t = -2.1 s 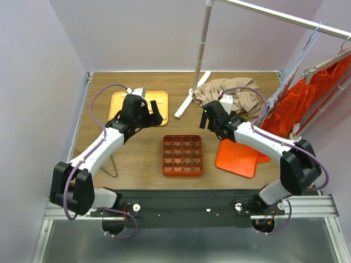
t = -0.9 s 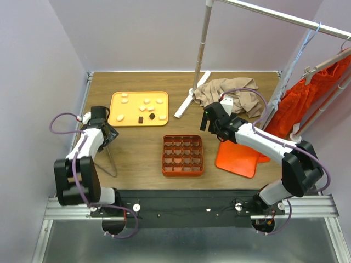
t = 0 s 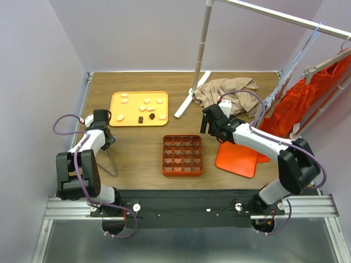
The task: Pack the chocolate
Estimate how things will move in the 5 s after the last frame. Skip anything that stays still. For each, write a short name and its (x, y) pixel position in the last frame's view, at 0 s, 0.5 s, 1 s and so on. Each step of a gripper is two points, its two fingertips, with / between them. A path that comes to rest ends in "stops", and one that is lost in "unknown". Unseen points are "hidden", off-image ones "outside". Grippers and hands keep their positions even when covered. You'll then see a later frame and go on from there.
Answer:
metal tongs: (103, 156) (115, 145) (130, 130) (133, 135) (133, 140) stops
robot's left gripper: (106, 146)/(109, 144) (103, 140)/(103, 140) (139, 118)/(139, 118) (143, 130)/(143, 130) (135, 128)/(151, 129) (124, 130)/(142, 127) (121, 135)/(137, 128) (125, 150)/(141, 142) (125, 155)/(141, 147) (125, 146)/(141, 140) (124, 143)/(140, 138)

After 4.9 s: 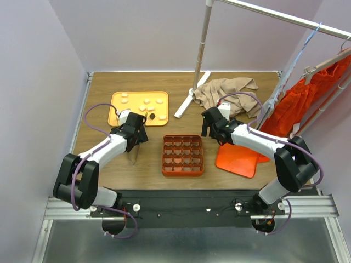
metal tongs: (133, 140) (133, 138) (134, 136) (135, 131) (134, 120) (132, 110) (135, 107) (140, 107) (144, 108) (148, 110) (148, 110)
robot's left gripper: (124, 143)/(140, 138) (125, 144)/(141, 139) (126, 143)/(142, 139) (129, 141)/(139, 139) (131, 130)/(137, 129) (127, 114)/(133, 113) (129, 112)/(138, 111) (136, 112)/(143, 112) (140, 109)/(147, 109) (141, 112)/(149, 114) (142, 112)/(149, 114)

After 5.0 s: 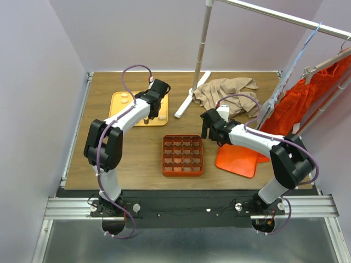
metal tongs: (148, 110) (149, 111) (148, 107) (156, 118) (173, 144) (183, 154) (185, 153) stops
robot's left gripper: (142, 112)/(149, 114) (143, 113)/(148, 114) (141, 105)/(146, 105) (150, 117)/(155, 119) (171, 144)/(175, 146) (178, 155)/(182, 158) (181, 152)/(185, 155) stops
robot's right gripper: (207, 134)/(225, 136) (207, 134)/(225, 136) (207, 133)/(225, 136) (211, 122)/(230, 125) (221, 115)/(239, 120) (222, 115)/(240, 121) (222, 115)/(239, 121) (221, 117)/(238, 123) (219, 119)/(236, 124) stops

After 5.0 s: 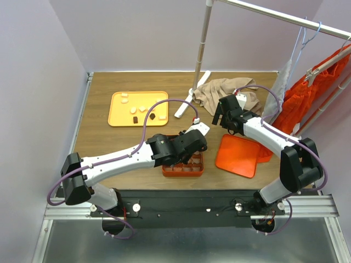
metal tongs: (186, 151) (185, 152) (180, 148) (168, 139) (156, 129) (152, 126) (151, 125) (150, 128) (150, 128) (148, 126) (148, 125)
robot's left gripper: (182, 150)/(187, 154) (180, 152)/(184, 156) (179, 151)/(185, 156) (178, 151)/(184, 156) (164, 132)/(169, 135) (147, 127)/(152, 127) (145, 125)/(152, 126) (144, 128)/(151, 131) (145, 130)/(150, 132) (144, 126)/(147, 127) (142, 125)/(145, 126)

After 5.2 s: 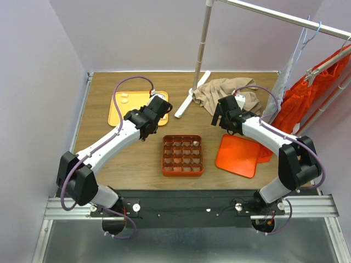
metal tongs: (149, 125) (149, 126) (150, 127) (159, 138) (170, 150) (173, 153) (175, 153) (174, 152) (153, 138) (130, 130) (135, 129)
robot's left gripper: (143, 126)/(146, 127) (146, 126)/(148, 127) (143, 122)/(146, 123) (161, 139)/(164, 141) (167, 151)/(170, 153) (169, 153)/(172, 155) (169, 153)/(173, 156) (168, 152)/(173, 156) (151, 138)/(157, 139) (124, 129)/(130, 127) (131, 132)/(137, 131)

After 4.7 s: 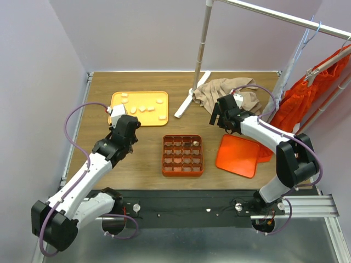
metal tongs: (128, 133) (139, 127) (143, 131) (144, 135) (145, 135) (147, 136) (147, 136) (147, 136) (145, 133) (142, 127) (140, 122)
white chocolate piece: (196, 144) (196, 144) (196, 144) (196, 144) (196, 144) (196, 144) (197, 144) (203, 145) stops
dark hexagonal chocolate: (187, 144) (187, 144) (187, 144) (187, 144) (187, 144) (187, 144) (188, 144) (194, 145) stops
robot's left gripper: (125, 134)/(130, 133) (139, 133)/(144, 132) (140, 136)/(146, 135) (143, 140)/(150, 138) (140, 142)/(154, 136) (141, 142)/(155, 135) (142, 146)/(156, 139) (145, 144)/(158, 138) (144, 145)/(152, 140) (143, 135)/(147, 133) (139, 130)/(144, 127)

